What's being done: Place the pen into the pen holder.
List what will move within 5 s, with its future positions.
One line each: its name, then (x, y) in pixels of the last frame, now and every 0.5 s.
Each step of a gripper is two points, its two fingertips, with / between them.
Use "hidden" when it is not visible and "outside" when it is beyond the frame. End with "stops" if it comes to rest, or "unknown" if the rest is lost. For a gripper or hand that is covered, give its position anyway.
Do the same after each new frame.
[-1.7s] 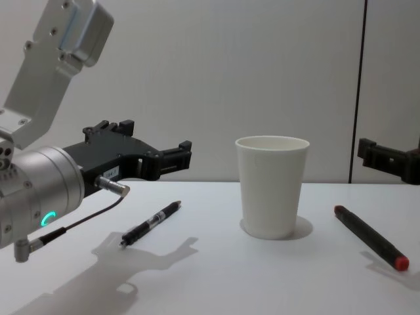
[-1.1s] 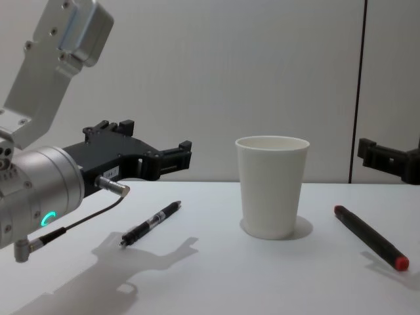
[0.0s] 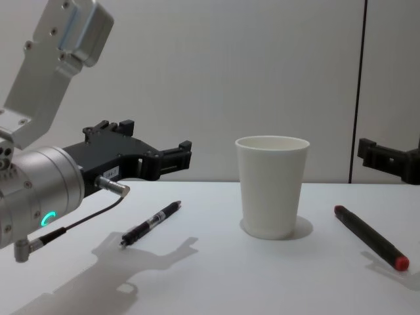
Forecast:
right gripper: (363, 151)/(419, 138) (363, 151)/(419, 138) (363, 151)/(419, 138) (363, 151)/(419, 138) (363, 151)/(419, 138) (363, 151)/(419, 138) (363, 151)/(419, 138) (359, 147)/(418, 139) (349, 144)/(396, 141) (342, 151)/(378, 147) (340, 164)/(371, 157)

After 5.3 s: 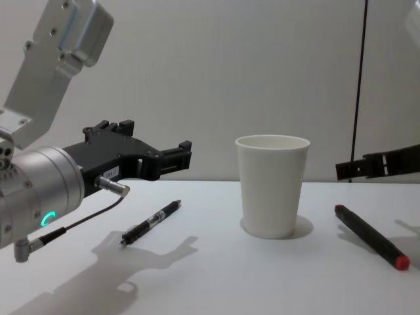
black marker with red ends: (369, 236) (369, 236) (369, 236) (369, 236) (369, 236) (369, 236) (371, 236) (371, 236) (370, 235) (369, 233) (359, 199)
right gripper: (339, 172)/(367, 163) (327, 192)/(353, 182) (319, 207)/(343, 198) (316, 217)/(341, 208) (318, 220)/(341, 211) (326, 219)/(343, 212) (337, 219)/(347, 214) (340, 219)/(348, 214) (339, 217)/(348, 213) (338, 215)/(347, 210) (332, 181)/(342, 177)

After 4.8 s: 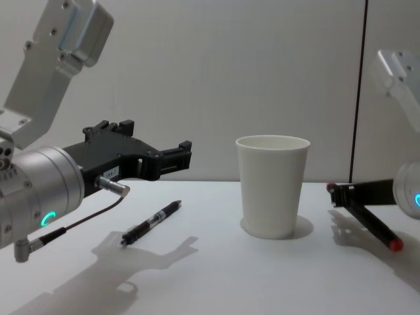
black marker with red ends: (362, 215) (354, 175) (352, 125) (335, 89) (317, 53) (300, 16) (286, 29) (273, 42) (273, 45) (272, 59) (267, 84)
right gripper: (333, 197)/(343, 193) (329, 156)/(341, 153) (331, 107)/(344, 103) (315, 71)/(328, 69) (298, 36)/(312, 34) (282, 0)/(297, 0) (265, 3)/(280, 0) (249, 6)/(264, 0) (250, 10)/(266, 2) (250, 26)/(266, 18) (248, 56)/(263, 49)

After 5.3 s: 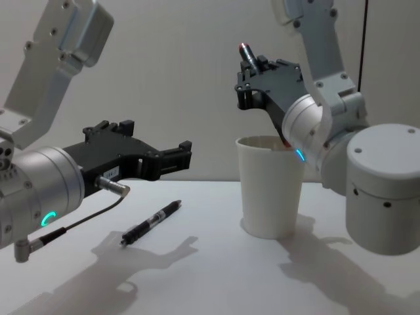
black marker with red ends: (266, 96) (262, 107) (271, 148) (272, 165) (273, 166) (274, 166) (275, 167) (275, 168) (274, 168) stops
left gripper: (129, 130)/(186, 154) (129, 130)/(186, 154) (129, 130)/(186, 154) (129, 130)/(186, 154) (128, 132)/(186, 156) (127, 137)/(183, 162) (126, 143)/(181, 168) (122, 162)/(175, 186) (117, 190)/(166, 212) (114, 208)/(162, 228) (114, 218)/(162, 236)
right gripper: (247, 69)/(262, 63) (241, 78)/(257, 72) (226, 85)/(267, 70) (225, 78)/(283, 59) (255, 72)/(313, 53) (301, 99)/(357, 79) (347, 127)/(400, 105) (368, 140)/(418, 117) (372, 144)/(419, 120) stops

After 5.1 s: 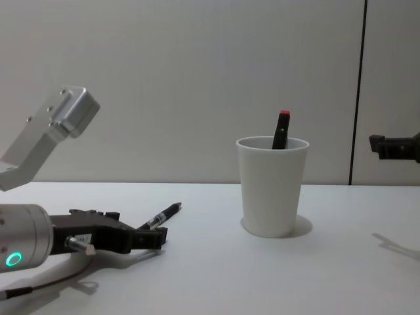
left gripper: (114, 220)/(162, 238) (115, 223)/(162, 239) (116, 225)/(161, 241) (119, 226)/(160, 241) (121, 227)/(159, 241) (123, 228)/(157, 240) (125, 229)/(155, 239) (127, 229)/(153, 239) (129, 230)/(150, 238) (130, 231)/(147, 237) (131, 231)/(144, 237)

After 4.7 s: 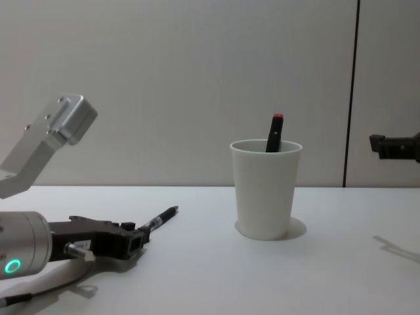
black marker with red ends: (267, 174) (267, 174) (267, 174) (267, 174) (267, 174) (267, 174) (270, 168) stops
black ballpoint pen: (148, 228) (150, 228) (150, 228) (150, 228) (150, 228) (150, 228) (152, 222) (163, 165) (168, 135) (169, 130) (194, 120)
left gripper: (131, 231)/(146, 237) (131, 231)/(143, 236) (131, 231)/(143, 236) (131, 231)/(143, 236) (131, 231)/(143, 236) (131, 231)/(143, 236) (133, 226)/(145, 231) (144, 171)/(157, 177) (149, 142)/(163, 148) (151, 137)/(164, 143) (173, 129)/(187, 135)
right gripper: (373, 146)/(419, 122) (373, 146)/(419, 122) (373, 146)/(419, 122) (373, 146)/(419, 122) (373, 146)/(419, 122) (373, 146)/(419, 122) (370, 146)/(419, 124) (363, 148)/(419, 134) (363, 151)/(419, 139) (360, 150)/(419, 141) (332, 133)/(390, 135)

